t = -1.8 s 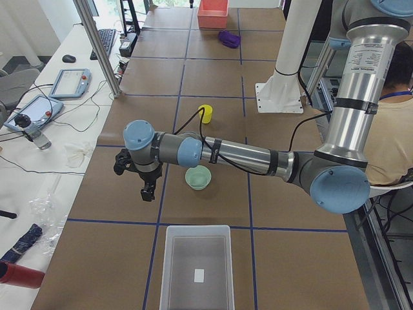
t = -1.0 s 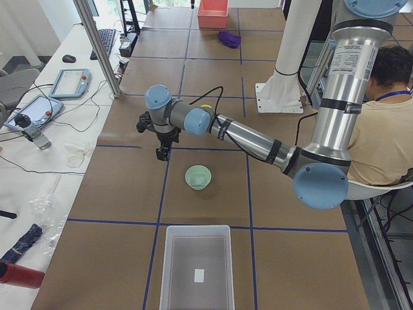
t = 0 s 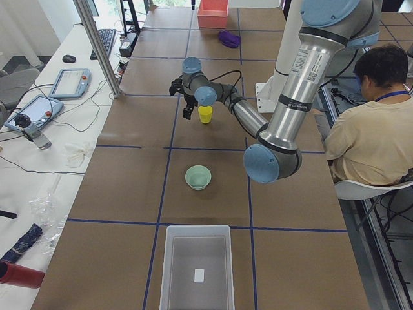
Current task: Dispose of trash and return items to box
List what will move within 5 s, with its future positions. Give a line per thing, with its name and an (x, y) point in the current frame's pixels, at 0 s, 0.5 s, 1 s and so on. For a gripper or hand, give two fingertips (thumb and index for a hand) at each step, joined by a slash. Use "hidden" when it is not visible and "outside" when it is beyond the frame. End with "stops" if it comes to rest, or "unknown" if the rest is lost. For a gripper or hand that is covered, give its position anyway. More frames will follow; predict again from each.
yellow cup: (205, 114) (205, 114) (205, 114) (204, 113) (196, 111) (188, 108) (178, 127) (163, 190) (172, 236) (187, 254) (191, 253)
robot's left gripper: (188, 119)/(195, 107) (195, 119)/(201, 107) (199, 123)/(204, 111) (201, 125)/(205, 115) (203, 124)/(204, 121) (197, 113)/(197, 113) (175, 121)/(175, 121) (152, 187)/(152, 186) (163, 255)/(163, 254) (184, 259)/(184, 258) (191, 258)/(192, 257)

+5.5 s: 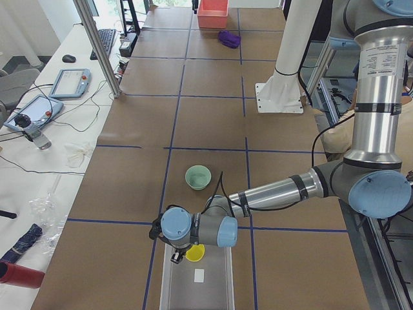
purple cloth: (229, 39) (229, 39) (229, 39) (229, 39) (230, 39) (224, 32) (221, 28) hidden hidden hidden hidden
robot's left gripper: (184, 253)/(188, 243) (168, 231)/(175, 216) (156, 204)/(161, 189) (157, 197)/(162, 181) (159, 194)/(163, 178) (166, 184)/(170, 169) (171, 178)/(174, 163) (172, 176)/(175, 162) stops
robot's right gripper: (195, 15)/(193, 12) (197, 19)/(197, 17) (209, 26)/(212, 24) (219, 38)/(221, 34) (223, 41)/(224, 38) (223, 37)/(223, 36) (214, 15)/(215, 15) outside outside outside (206, 3)/(206, 0)

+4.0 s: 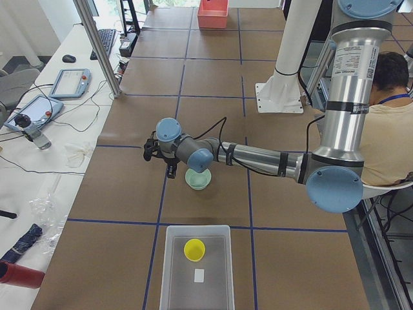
robot's left gripper: (173, 176)/(176, 162) (173, 175)/(176, 161) (173, 174)/(176, 161) (173, 175)/(177, 162) (179, 188)/(184, 175) (193, 194)/(199, 179) (198, 198)/(203, 183) (199, 193)/(201, 188) (198, 177)/(199, 177) (189, 187)/(189, 186) (177, 247)/(177, 246)
robot's right gripper: outside outside (206, 3)/(206, 0) (202, 2)/outside stops

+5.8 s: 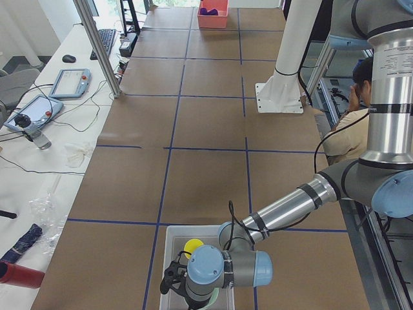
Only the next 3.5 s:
person's hand: (358, 91)/(353, 85) (358, 91)/(353, 84) (357, 91)/(354, 83) (353, 96)/(350, 88) (349, 101)/(347, 92) (346, 107)/(343, 97) outside outside
robot's left gripper: (193, 309)/(193, 308) (195, 308)/(199, 298) (166, 273)/(175, 246) (164, 199)/(173, 179) (168, 176)/(176, 157) (175, 196)/(186, 177) (175, 213)/(185, 192) (171, 208)/(183, 188)
robot's right gripper: (201, 2)/outside (202, 3)/outside (202, 6)/(203, 1) (197, 8)/(197, 3) (194, 8)/(195, 3) (197, 3)/outside stops

